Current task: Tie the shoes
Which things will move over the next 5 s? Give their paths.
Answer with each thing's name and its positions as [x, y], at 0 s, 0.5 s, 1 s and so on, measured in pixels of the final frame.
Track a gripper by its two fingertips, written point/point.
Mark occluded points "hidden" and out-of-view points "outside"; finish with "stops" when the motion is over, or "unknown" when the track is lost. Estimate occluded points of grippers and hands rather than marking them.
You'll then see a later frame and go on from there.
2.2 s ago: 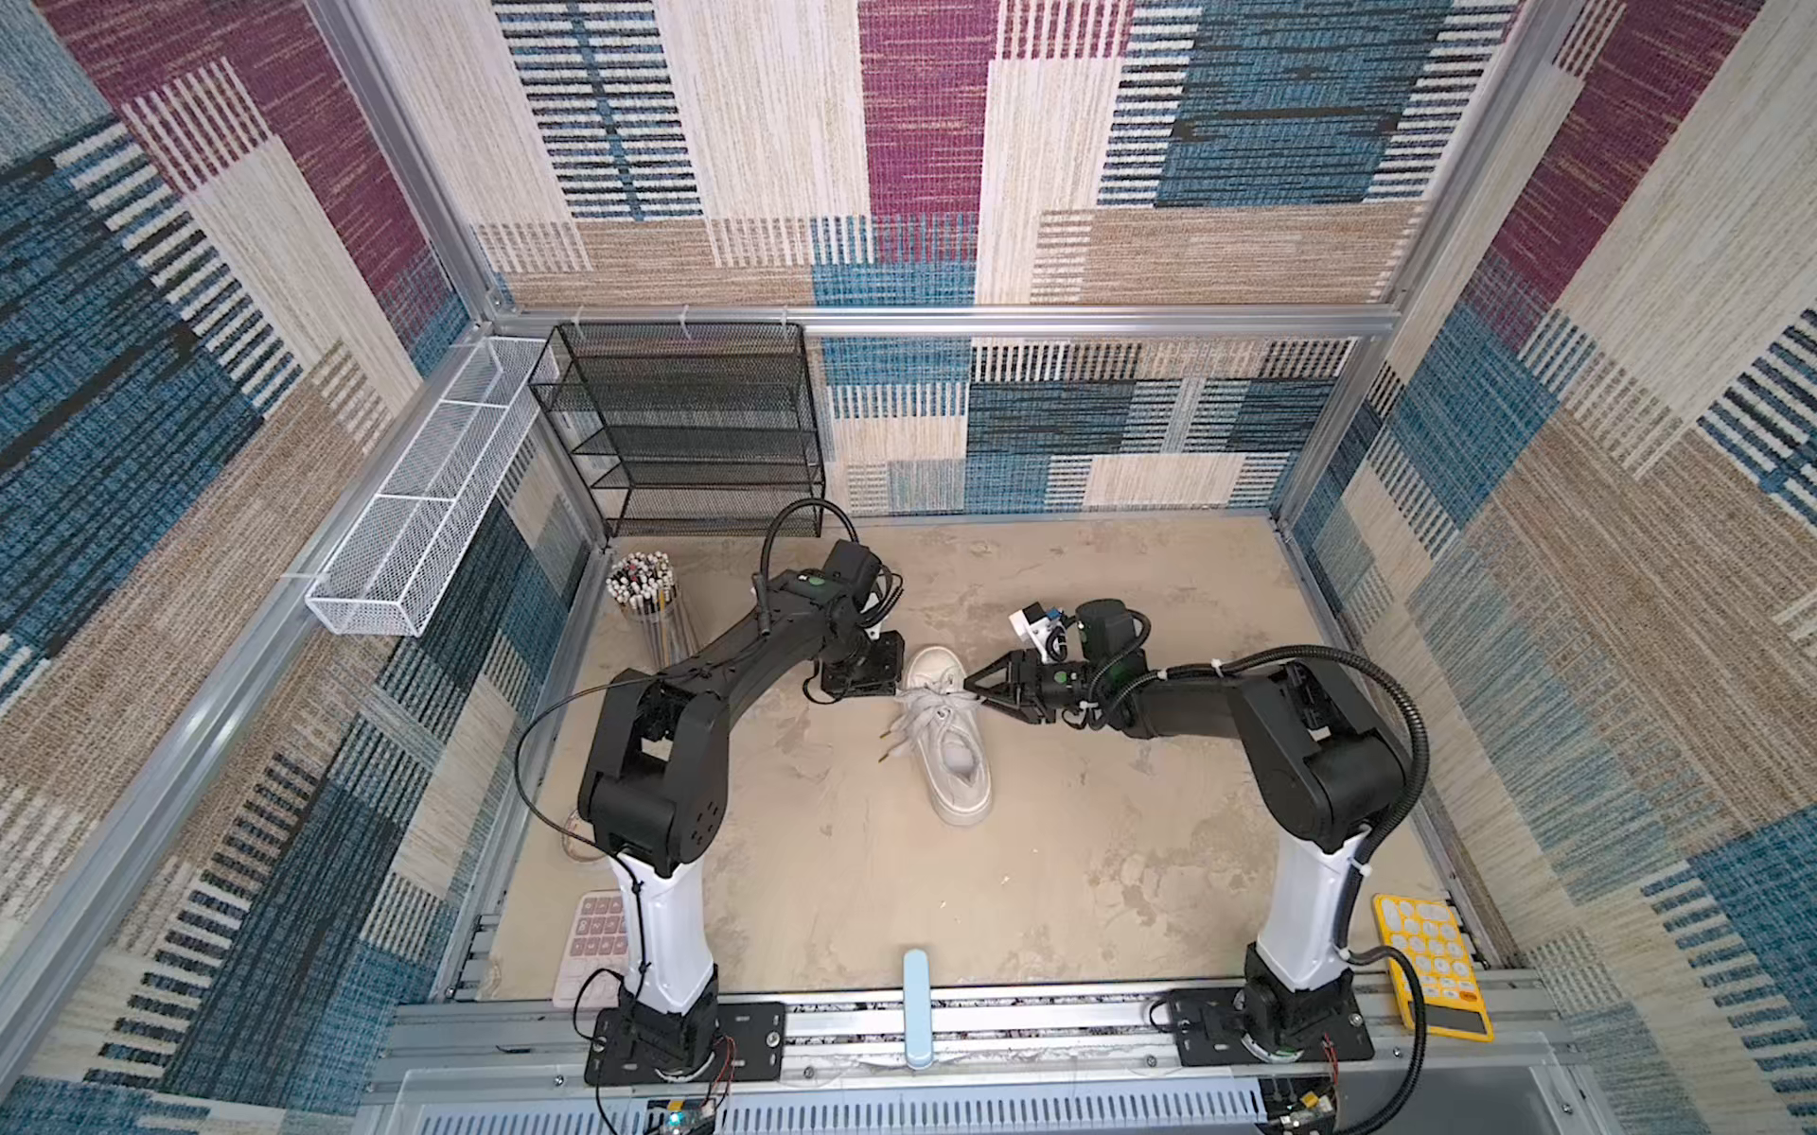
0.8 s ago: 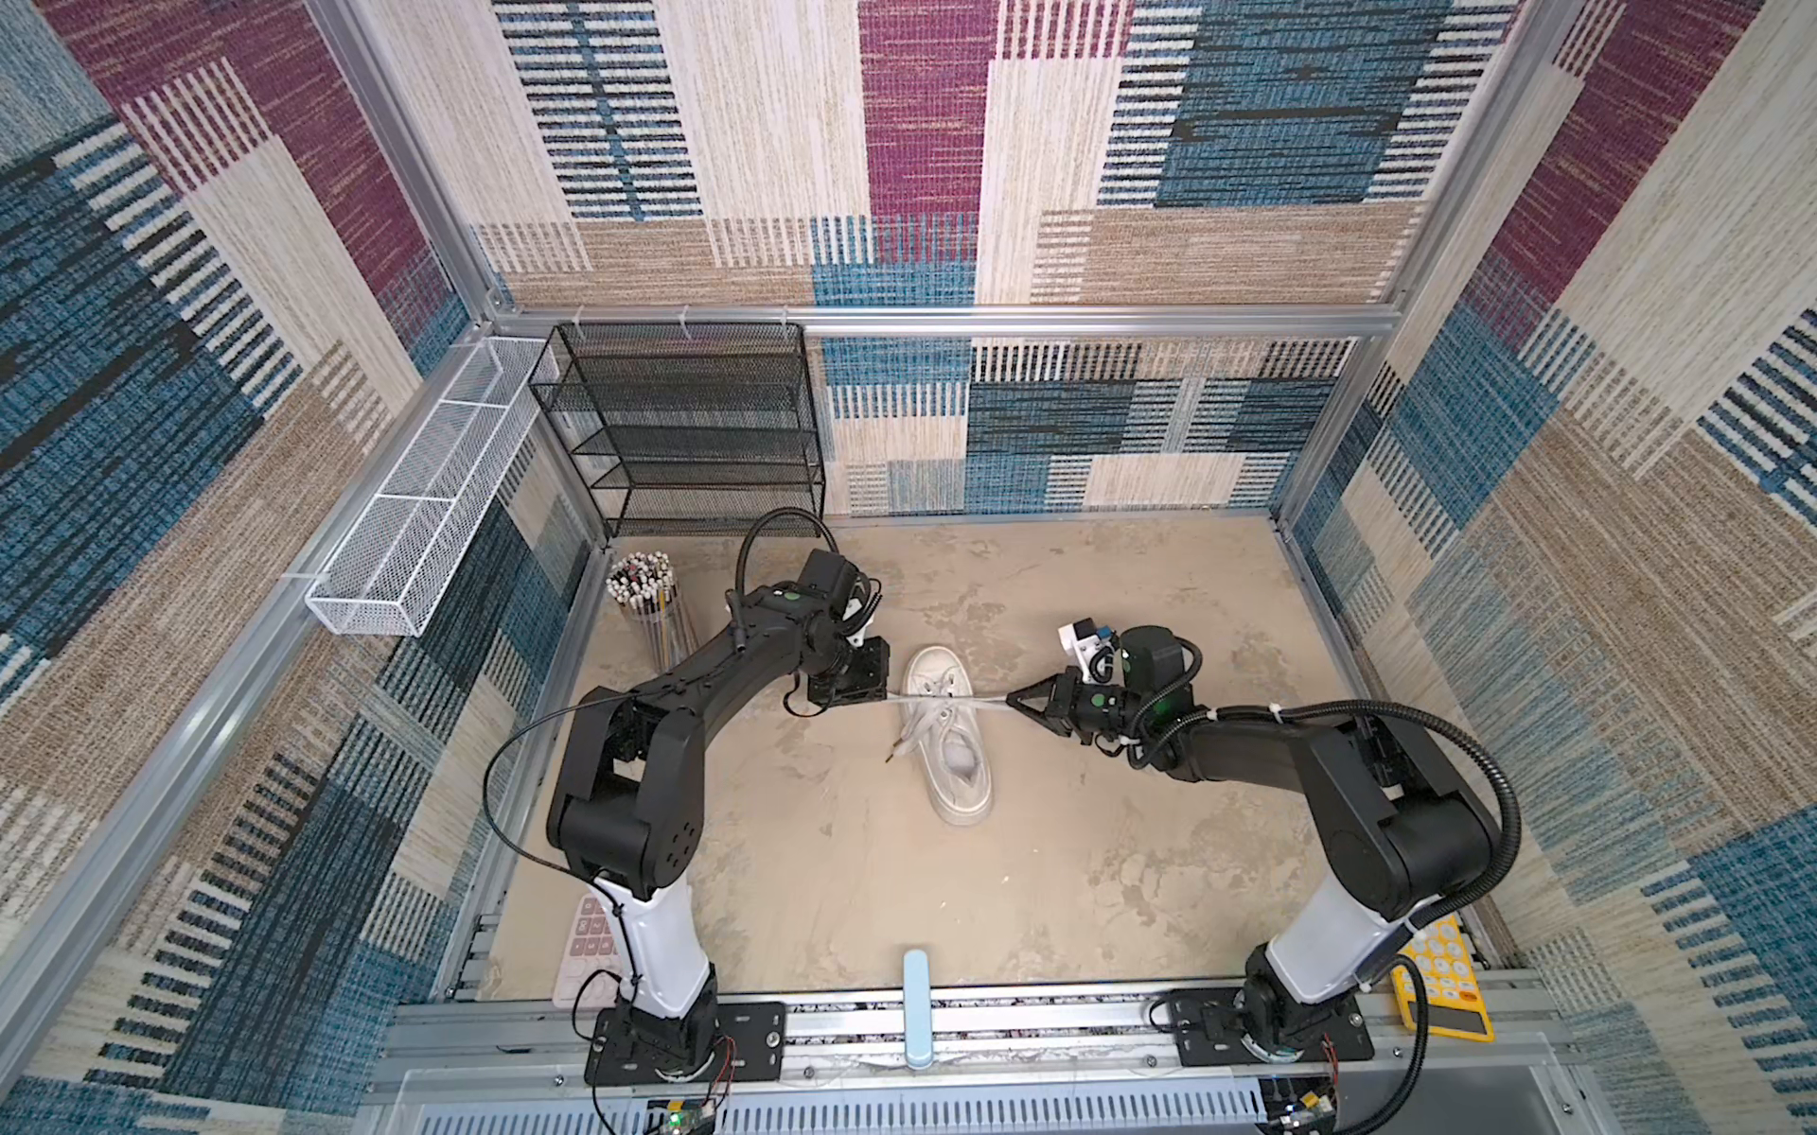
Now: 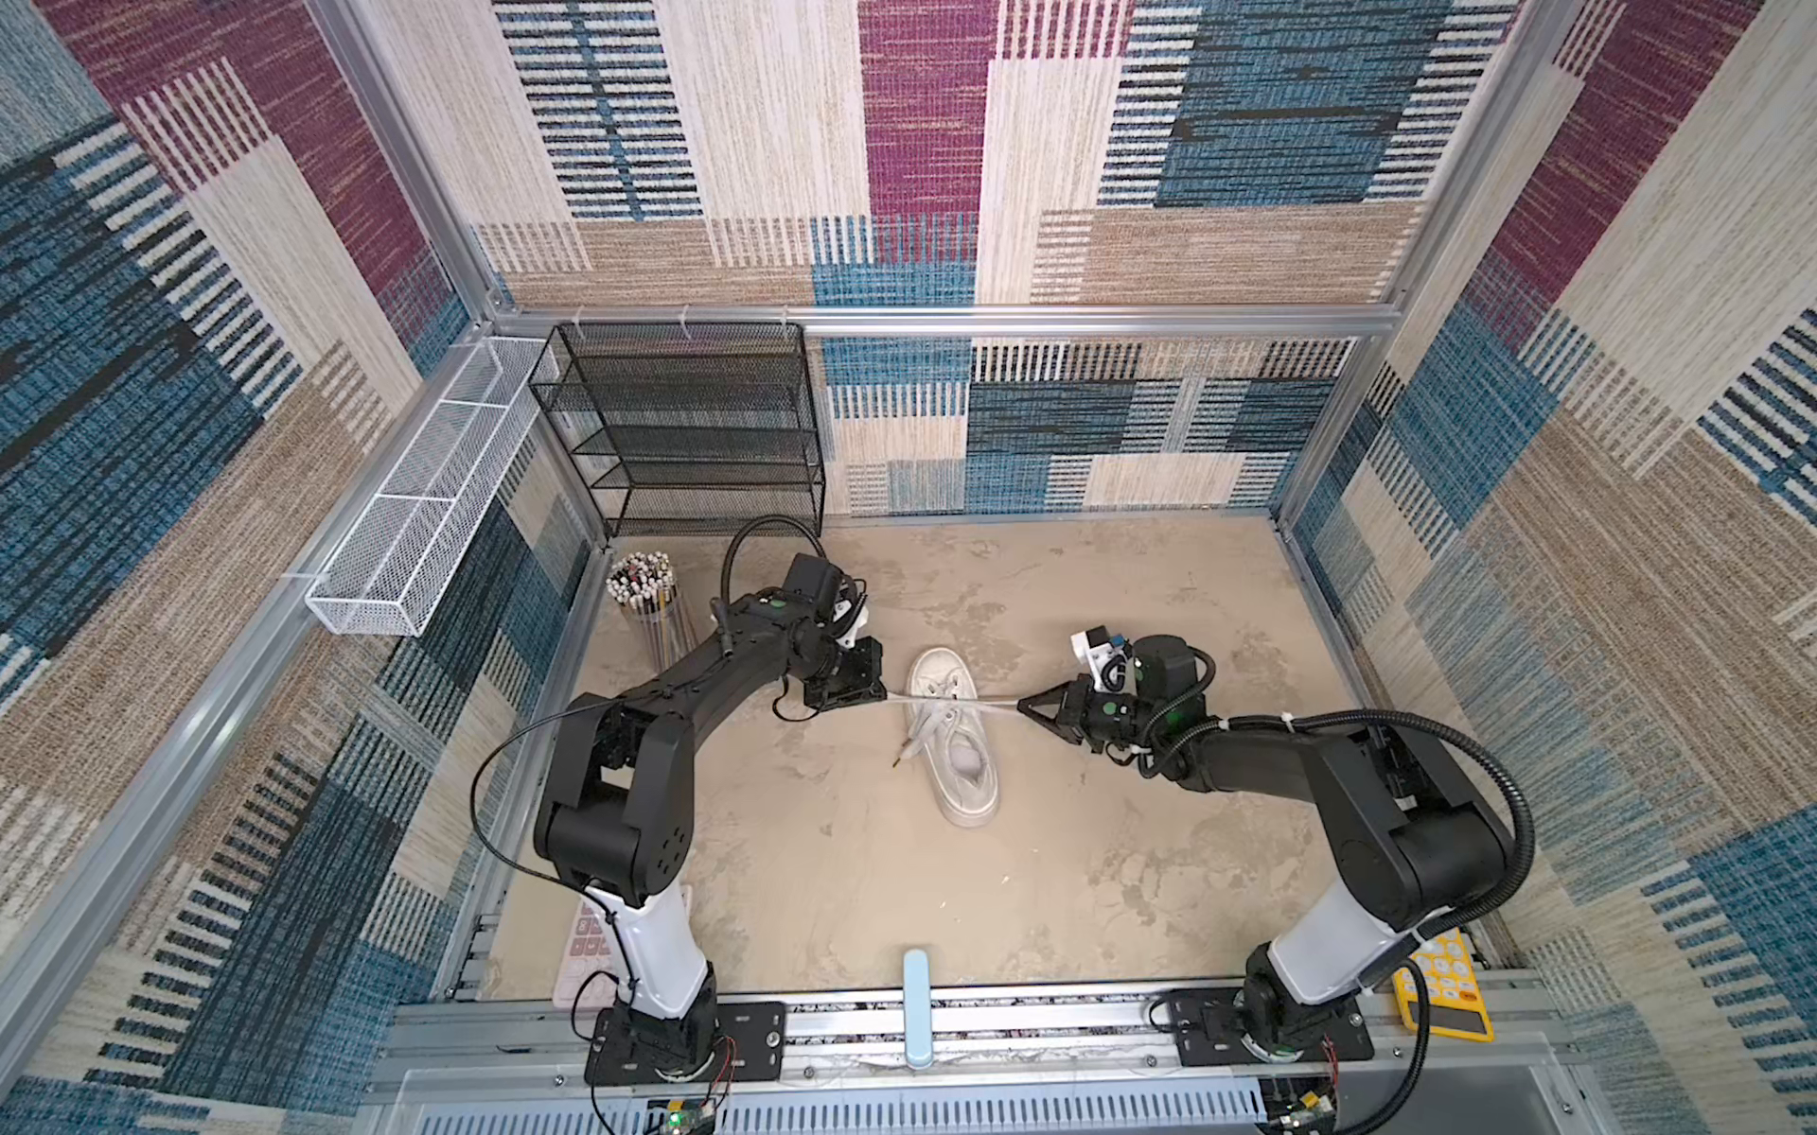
robot's left gripper: [879, 695]/[880, 694] [905, 682]/[905, 681] [912, 700]/[913, 700] [908, 705]/[919, 702] [867, 710]/[907, 693] [855, 745]/[894, 736] [892, 768]/[924, 781] [907, 759]/[934, 774] [915, 775]/[922, 779] stops
robot's right gripper: [1023, 705]/[1024, 706] [1054, 711]/[1055, 712] [1060, 714]/[1061, 715] [1062, 671]/[1088, 691] [1017, 708]/[1051, 721] [980, 757]/[1011, 771] [1013, 699]/[1049, 706] [1010, 682]/[1046, 683] [1000, 674]/[1034, 672] [967, 701]/[988, 676] [943, 707]/[952, 684]

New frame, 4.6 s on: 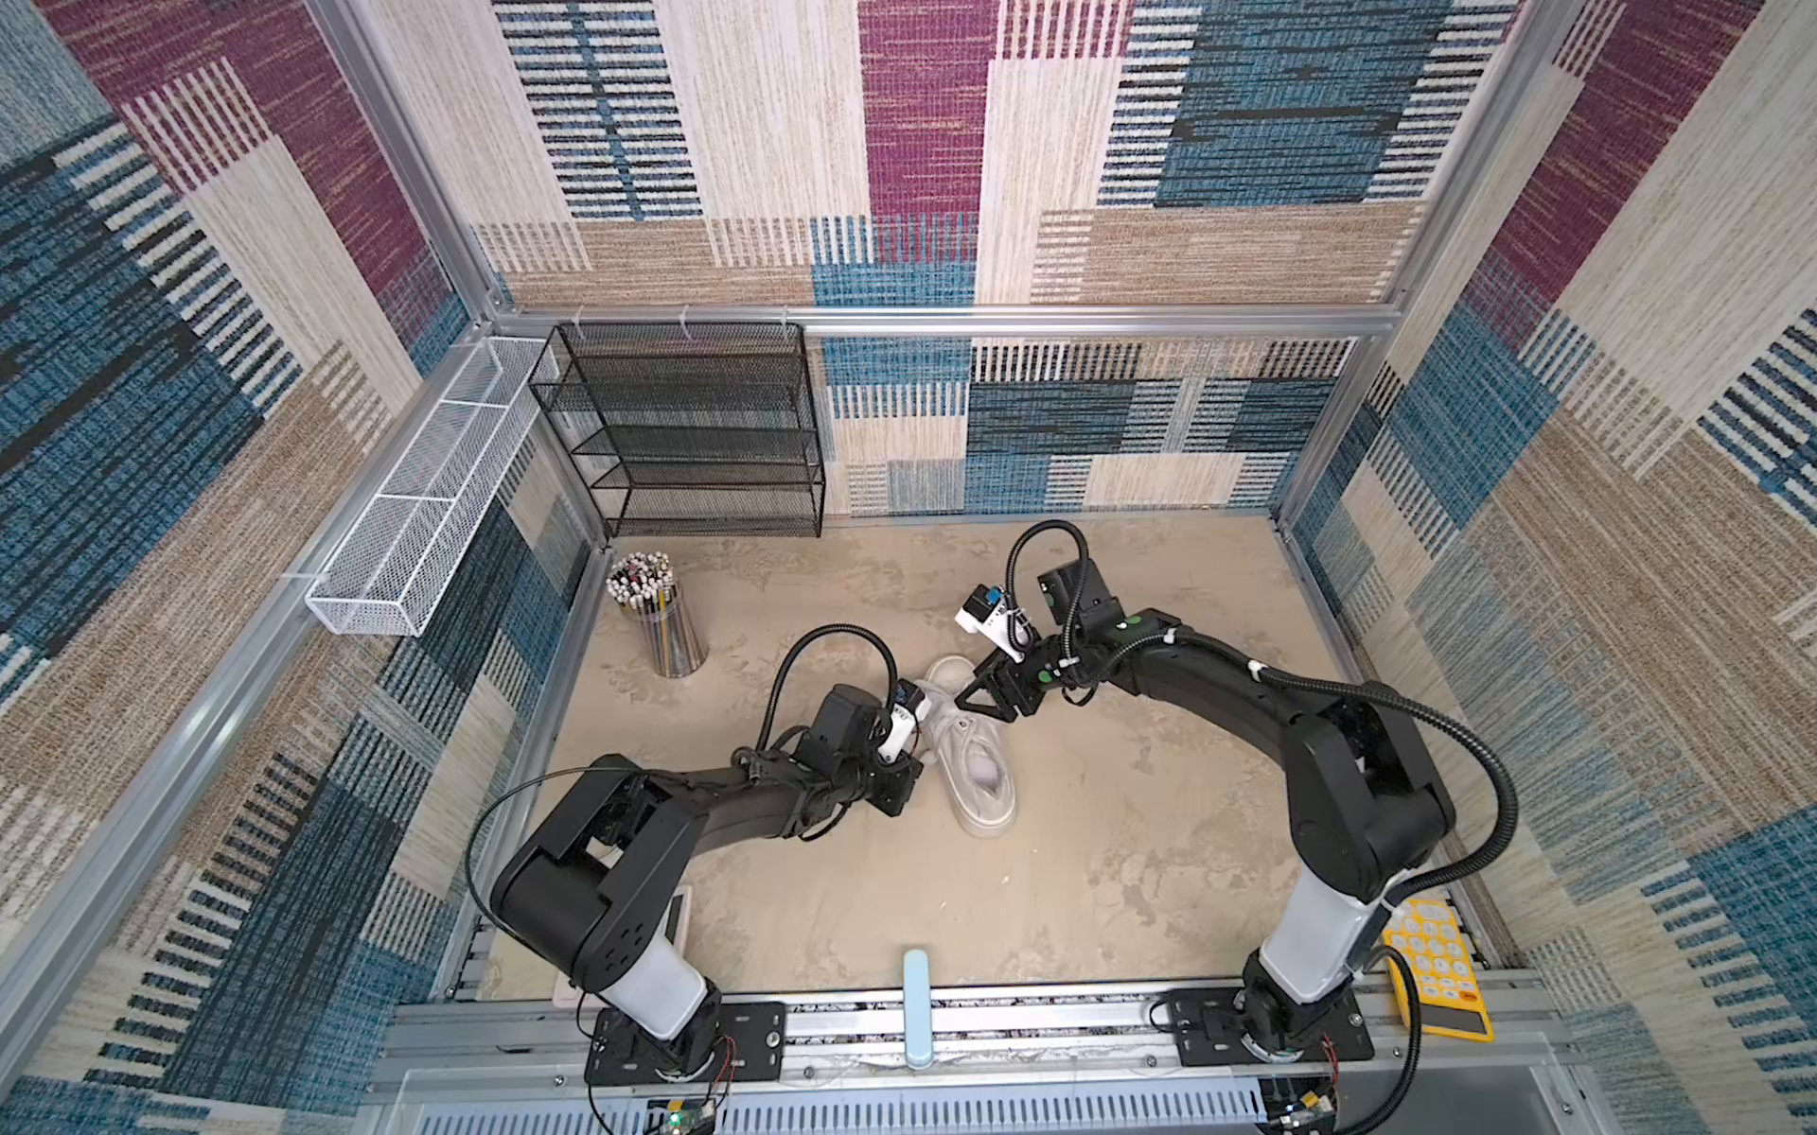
robot's left gripper: [919, 769]/[921, 770] [919, 769]/[920, 770] [917, 765]/[918, 766] [910, 732]/[911, 733] [935, 695]/[937, 695] [947, 689]/[949, 689] [966, 682]/[967, 683] [974, 691]/[975, 692] [957, 672]/[974, 689] [889, 681]/[920, 700] [856, 720]/[904, 740]
robot's right gripper: [958, 703]/[975, 676] [942, 713]/[949, 693] [940, 709]/[940, 708] [942, 724]/[942, 723] [941, 732]/[941, 731] [945, 735]/[950, 710] [989, 708]/[1002, 696] [975, 691]/[984, 689] [979, 692]/[979, 692] [993, 692]/[993, 692] [1004, 705]/[1005, 705]

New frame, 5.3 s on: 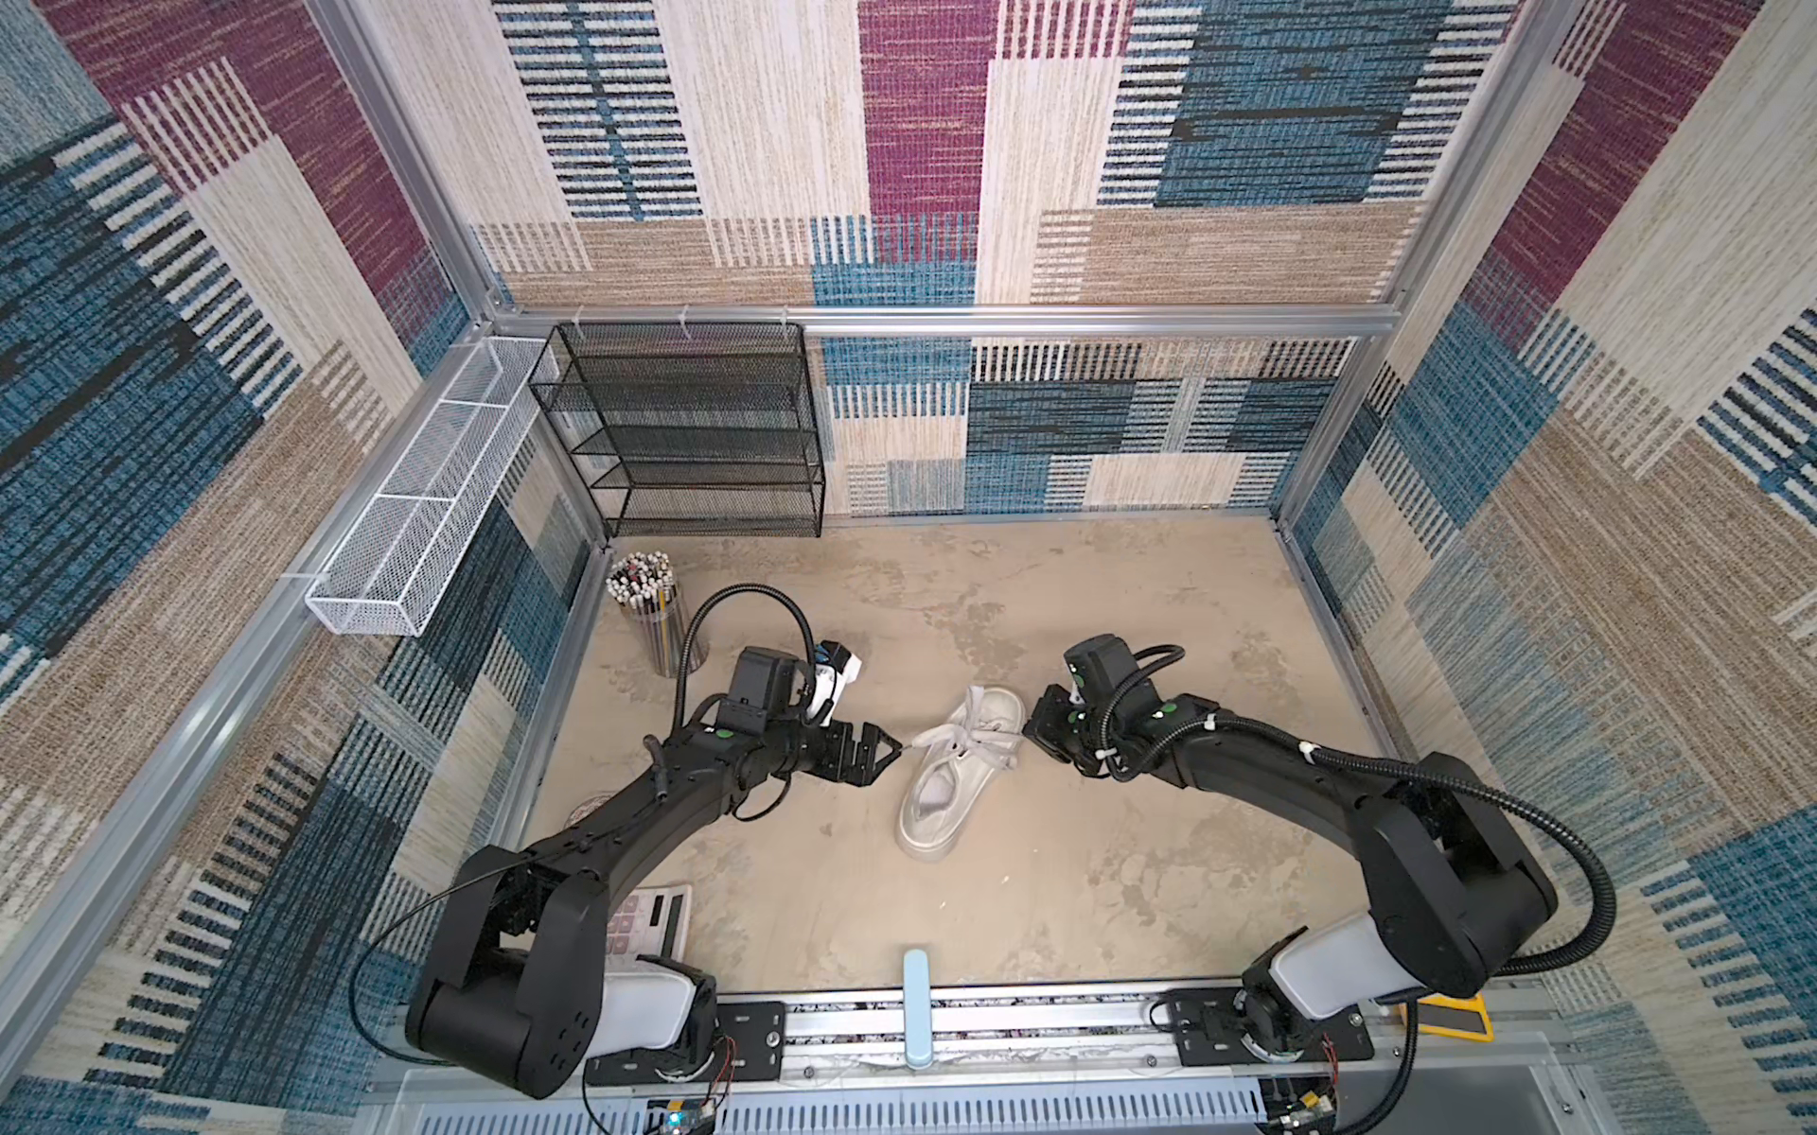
robot's left gripper: [844, 735]/[898, 750] [839, 743]/[892, 754] [854, 760]/[904, 770] [890, 778]/[934, 792] [874, 750]/[925, 767] [914, 698]/[965, 725] [950, 701]/[953, 703] [933, 698]/[935, 699] [931, 711]/[932, 711] stops
robot's right gripper: [1027, 729]/[1027, 729] [1045, 744]/[1045, 744] [1034, 719]/[1079, 757] [983, 684]/[1029, 721] [964, 644]/[1005, 681] [1023, 662]/[1066, 700] [1027, 697]/[1069, 726] [994, 741]/[1025, 740] [970, 751]/[998, 749] [971, 775]/[1001, 774] [958, 748]/[987, 736]

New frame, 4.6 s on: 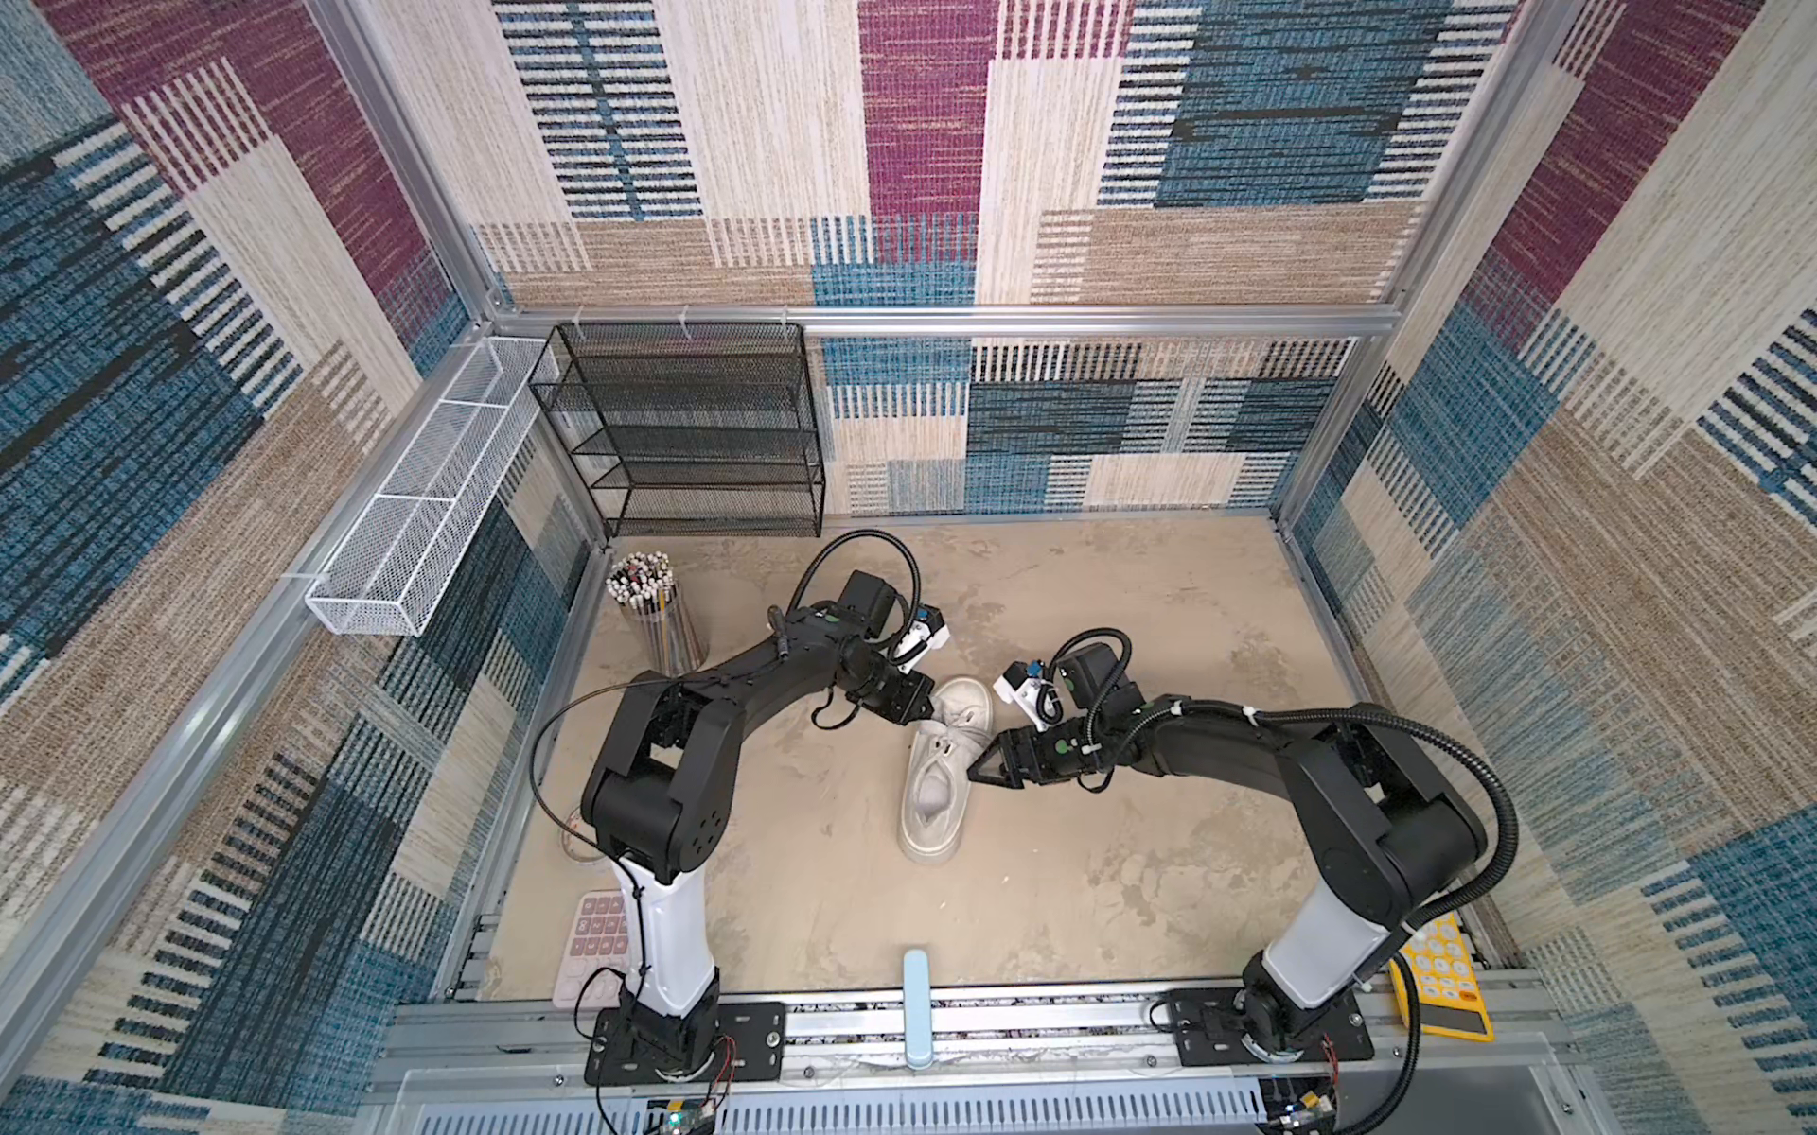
white lace-up sneaker: [945, 766] [943, 766] [943, 766] [943, 766] [943, 766] [942, 762] [939, 754] [937, 749] [935, 747] [932, 745] [920, 734]
robot's left gripper: [929, 713]/[930, 714] [923, 710]/[924, 711] [923, 709]/[924, 710] [920, 708]/[921, 708] [910, 706]/[911, 706] [903, 700]/[904, 700] [898, 691]/[899, 691] [892, 686]/[893, 686] [891, 682]/[892, 681] [887, 685]/[887, 685] [864, 678]/[893, 665]
robot's right gripper: [969, 775]/[1000, 772] [956, 745]/[983, 733] [958, 754]/[971, 746] [971, 753]/[972, 753] [978, 761]/[978, 761] [977, 764]/[978, 764] [976, 766]/[976, 766] [973, 763]/[974, 763] [973, 764]/[973, 764] [978, 759]/[978, 758] [973, 769]/[994, 759]

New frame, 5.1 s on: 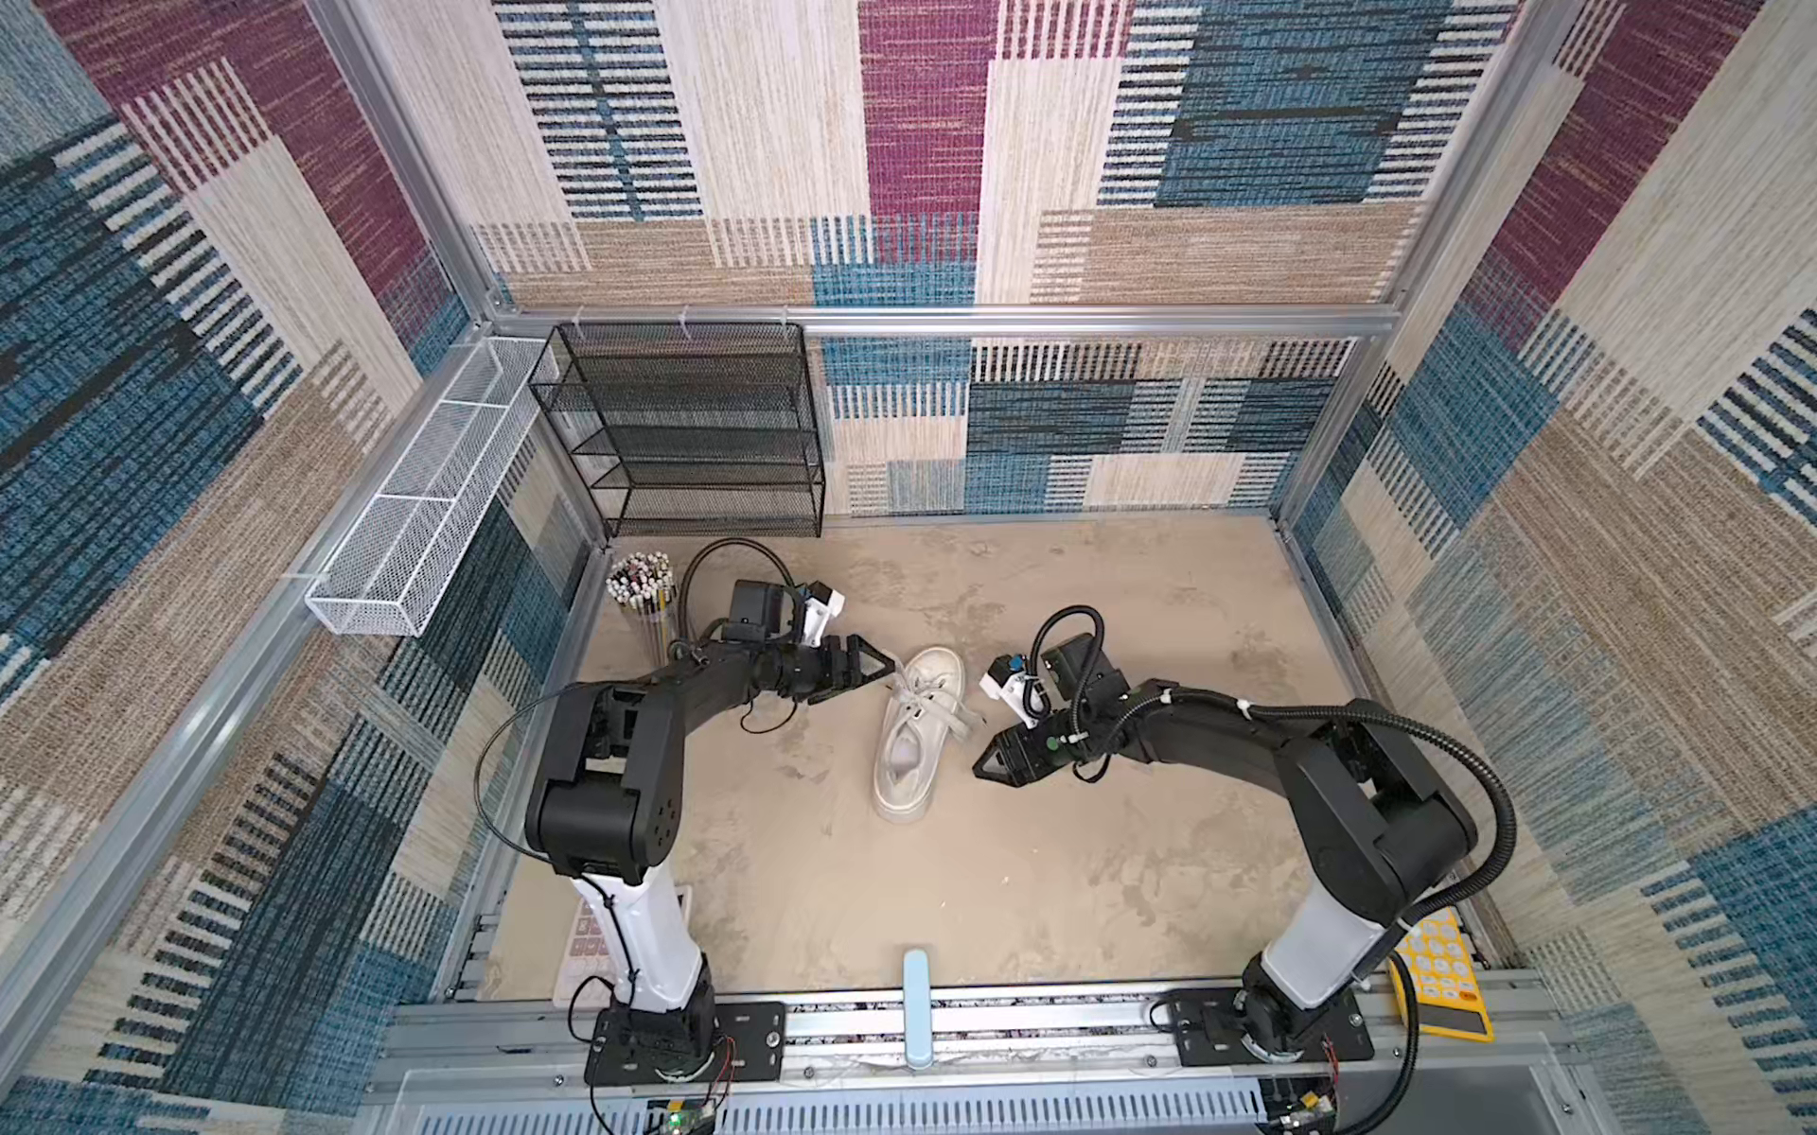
robot's left gripper: [862, 680]/[894, 667] [837, 685]/[875, 678] [860, 697]/[884, 686] [875, 691]/[890, 680] [885, 686]/[893, 678] [891, 688]/[896, 683] [891, 686]/[891, 685] [878, 686]/[878, 686] [867, 690]/[868, 689] [861, 690]/[861, 690] [847, 695]/[847, 695]
robot's right gripper: [975, 772]/[997, 761] [976, 749]/[998, 739] [958, 704]/[977, 693] [959, 705]/[975, 696] [961, 707]/[975, 698] [961, 707]/[974, 699] [958, 701]/[972, 692] [941, 701]/[955, 689] [918, 695]/[927, 681] [906, 706]/[911, 696] [909, 707]/[914, 699]

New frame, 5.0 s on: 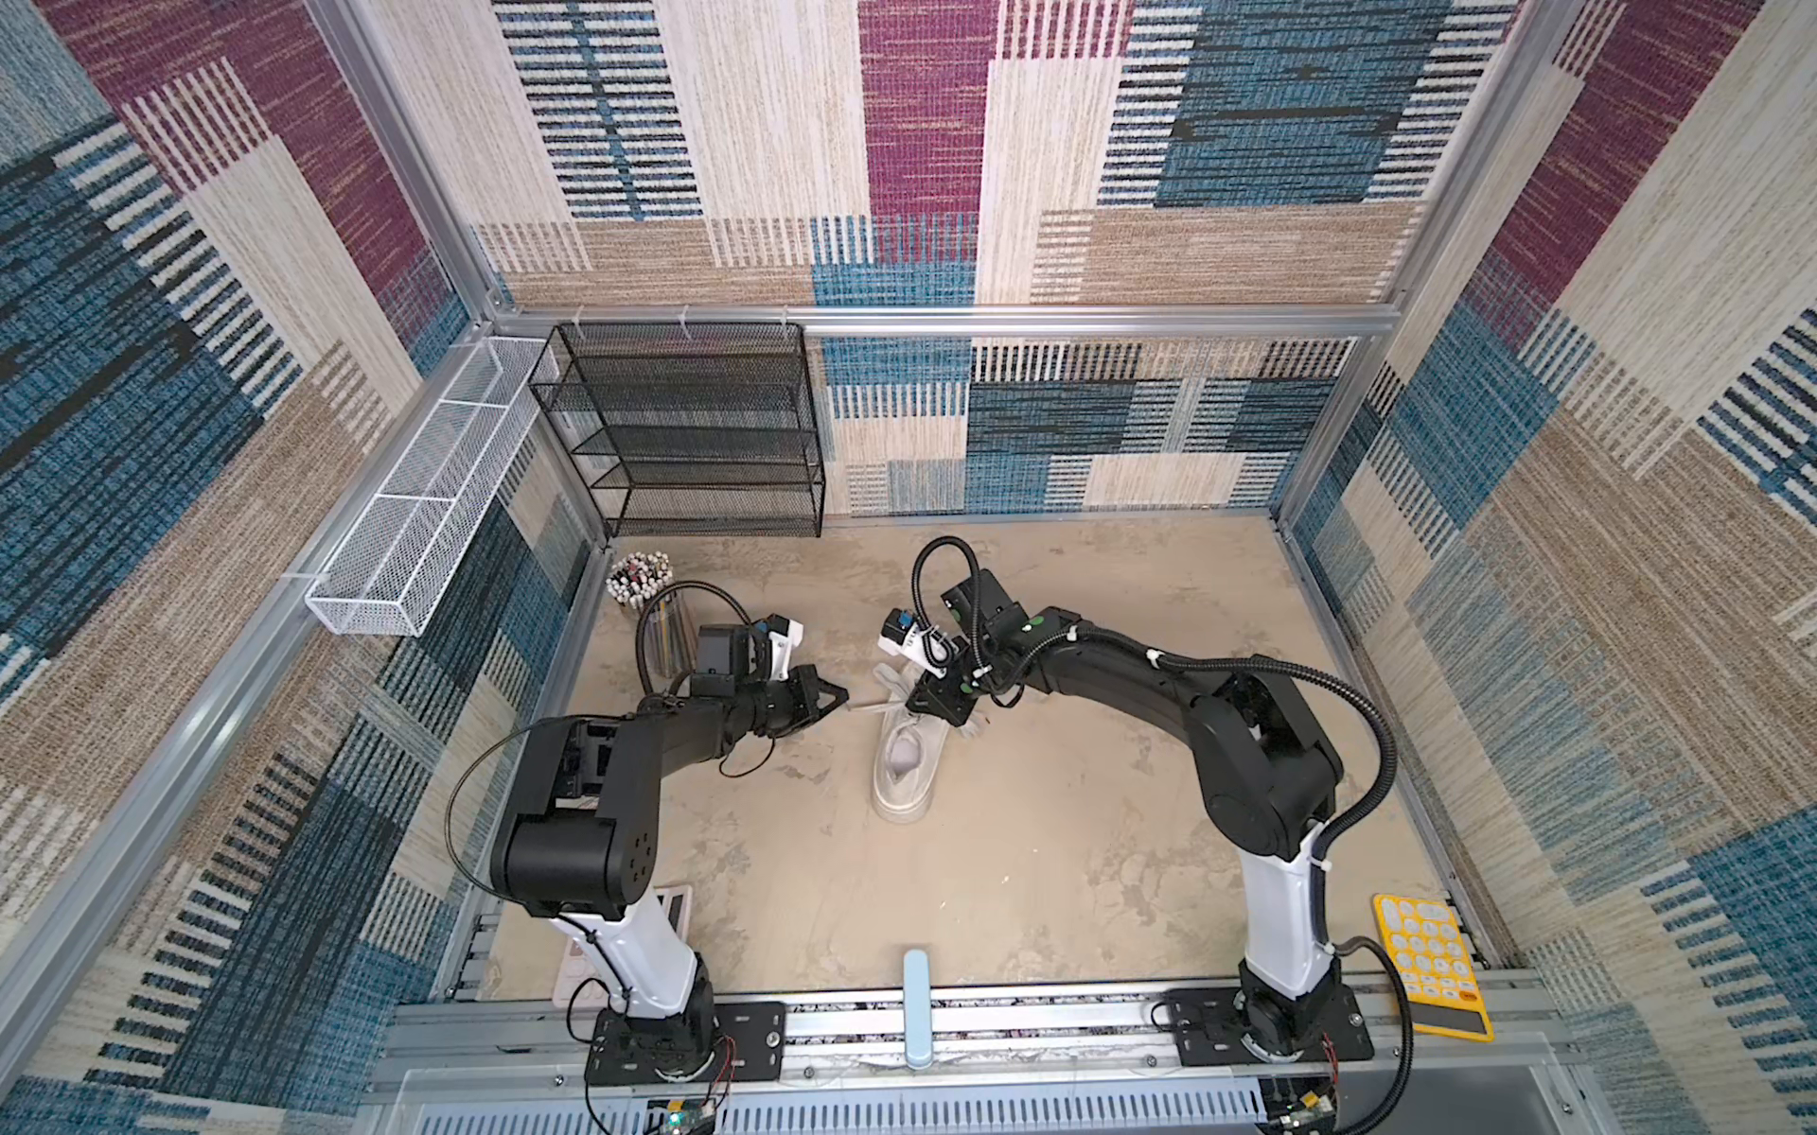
robot's left gripper: [845, 696]/[846, 695] [839, 698]/[840, 697] [818, 686]/[846, 675] [866, 678]/[893, 671] [880, 675]/[899, 670] [885, 672]/[886, 671] [875, 665]/[876, 665] [871, 664]/[871, 664] [871, 663]/[872, 663] [856, 661]/[873, 647] [855, 689]/[869, 681]

